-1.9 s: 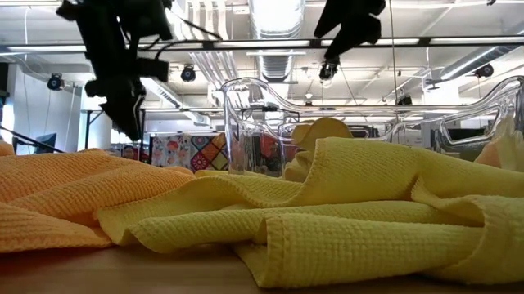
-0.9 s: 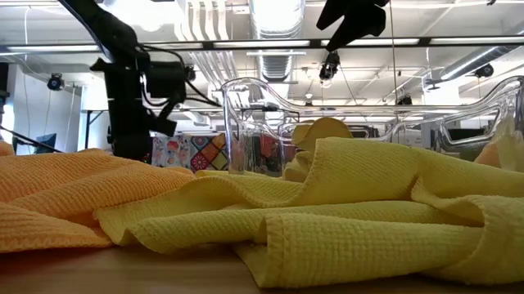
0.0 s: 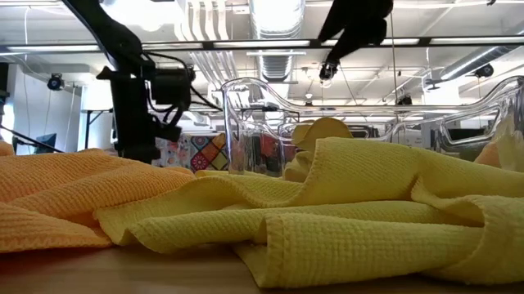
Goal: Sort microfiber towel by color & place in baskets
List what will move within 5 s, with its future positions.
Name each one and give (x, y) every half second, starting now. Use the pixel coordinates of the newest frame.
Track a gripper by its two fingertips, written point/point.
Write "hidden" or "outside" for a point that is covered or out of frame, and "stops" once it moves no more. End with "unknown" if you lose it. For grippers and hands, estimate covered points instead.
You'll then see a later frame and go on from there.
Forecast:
orange microfiber towel: hidden (161, 153) (171, 105) (190, 52) (210, 53) (236, 61) (252, 71) (263, 68) (296, 57) (355, 49) (377, 87)
robot's left gripper: (138, 186)/(138, 187) (151, 135)/(151, 135) (147, 82)/(147, 82) (169, 28)/(169, 28) (188, 14)/(188, 14) (225, 18)/(225, 18) (247, 17)/(247, 17) (247, 15)/(247, 15) (234, 20)/(231, 13) (212, 63)/(212, 58) (194, 68)/(193, 61)
robot's right gripper: (323, 43)/(331, 61) (314, 71)/(320, 85) (303, 72)/(308, 85) (282, 47)/(288, 62) (263, 14)/(271, 34) (239, 20)/(251, 37) (231, 17)/(244, 35) (239, 30)/(240, 31) (262, 16)/(262, 18) (309, 6)/(309, 8) (328, 60)/(327, 62)

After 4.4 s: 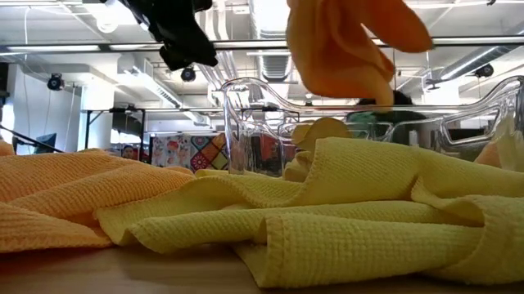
orange microfiber towel: (350, 41) (372, 80) (370, 93) (363, 100) (342, 116) (321, 131) (300, 147) (298, 151) (295, 156) stops
robot's left gripper: (213, 62)/(213, 56) (200, 67)/(199, 61) (163, 78)/(161, 71) (135, 78)/(132, 70) (114, 83)/(113, 76) (72, 100)/(71, 97) (68, 100)/(66, 97) (78, 99)/(77, 97) (86, 99)/(85, 97) (56, 97)/(55, 95) (1, 91)/outside
robot's right gripper: outside/(300, 0) (323, 51)/(322, 52) (330, 78)/(329, 79) (327, 85)/(322, 91) (331, 81)/(320, 94) (318, 57)/(307, 77) (299, 78)/(298, 83) (302, 147)/(302, 147) (301, 155)/(301, 155) (302, 118)/(301, 119) (311, 103)/(307, 110)

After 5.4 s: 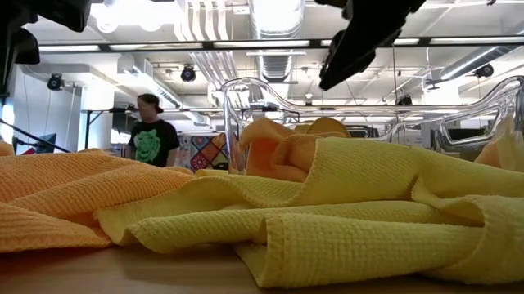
yellow microfiber towel: (226, 179) (226, 179) (226, 179) (226, 179) (226, 179) (226, 179) (226, 179) (222, 176) (207, 168) (217, 176) (219, 179)
robot's left gripper: outside (40, 92)/(39, 89) (113, 78)/(111, 75) (179, 108)/(179, 107) (194, 142)/(197, 142) (185, 169)/(187, 170) (192, 195)/(195, 199) (188, 186)/(188, 186) (192, 112)/(192, 112) (180, 94)/(180, 94) (180, 147)/(183, 143)
robot's right gripper: (332, 72)/(325, 86) (373, 54)/(376, 74) (397, 70)/(401, 86) (387, 73)/(392, 86) (368, 61)/(372, 77) (361, 59)/(366, 75) (361, 59)/(366, 75) (357, 58)/(363, 74) (342, 55)/(347, 69) (328, 46)/(333, 59) (328, 46)/(333, 58)

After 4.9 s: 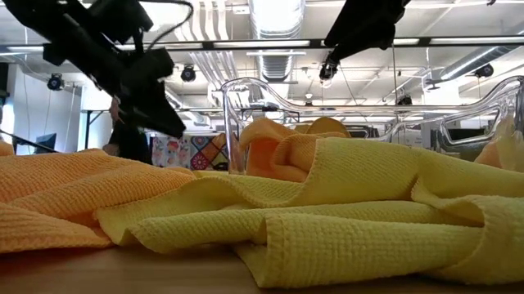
yellow microfiber towel: (219, 179) (219, 179) (217, 177) (215, 175) (209, 151) (201, 110) (204, 90) (217, 87) (222, 85) (219, 83) (213, 83)
robot's left gripper: (180, 135)/(183, 130) (192, 173)/(198, 170) (187, 189)/(197, 191) (192, 191)/(192, 191) (196, 115)/(196, 115) (187, 47)/(187, 47) (191, 1)/(191, 1) (209, 2)/(209, 2) outside outside outside
robot's right gripper: (328, 46)/(333, 58) (330, 49)/(334, 61) (330, 49)/(334, 61) (330, 50)/(334, 62) (326, 47)/(331, 60) (308, 25)/(312, 39) outside/(279, 18) outside/(239, 18) (233, 36)/(245, 41) (239, 21)/(240, 21) (233, 26)/(242, 28)

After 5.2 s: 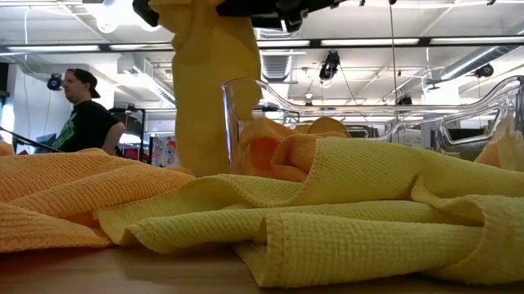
yellow microfiber towel: (211, 83) (211, 83) (207, 82) (202, 79) (196, 76) (197, 76) (199, 78) stops
robot's left gripper: outside outside outside (172, 4)/outside (171, 31)/(154, 10) (176, 26)/outside (195, 29)/(190, 17) (187, 20)/(186, 17) (177, 33)/(164, 13) (168, 45)/(155, 23) (201, 47)/(191, 28)
robot's right gripper: (222, 13)/(233, 22) (220, 5)/(225, 13) (224, 14)/(224, 14) (222, 9)/(222, 9) outside outside outside outside outside outside outside

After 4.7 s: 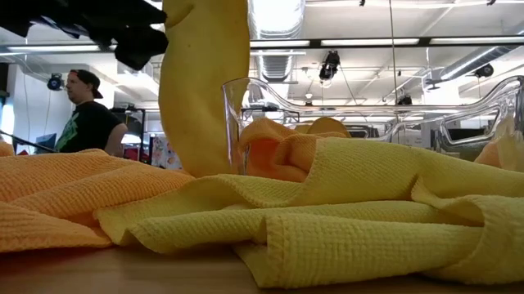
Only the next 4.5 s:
yellow microfiber towel: (204, 79) (199, 75) (194, 72) (186, 64) (176, 48) (169, 57) (165, 81) (175, 85) (195, 70) (198, 63)
robot's left gripper: (181, 43)/(167, 20) (201, 49)/(197, 40) outside outside outside outside (167, 13)/(167, 13) (181, 13)/(181, 13) outside outside
robot's right gripper: outside outside (226, 9)/(227, 9) (223, 12)/(234, 27) (229, 29)/(246, 47) (234, 34)/(249, 49) (235, 20)/(248, 34) outside/(224, 14) (208, 9)/(215, 20) (215, 20)/(215, 20)

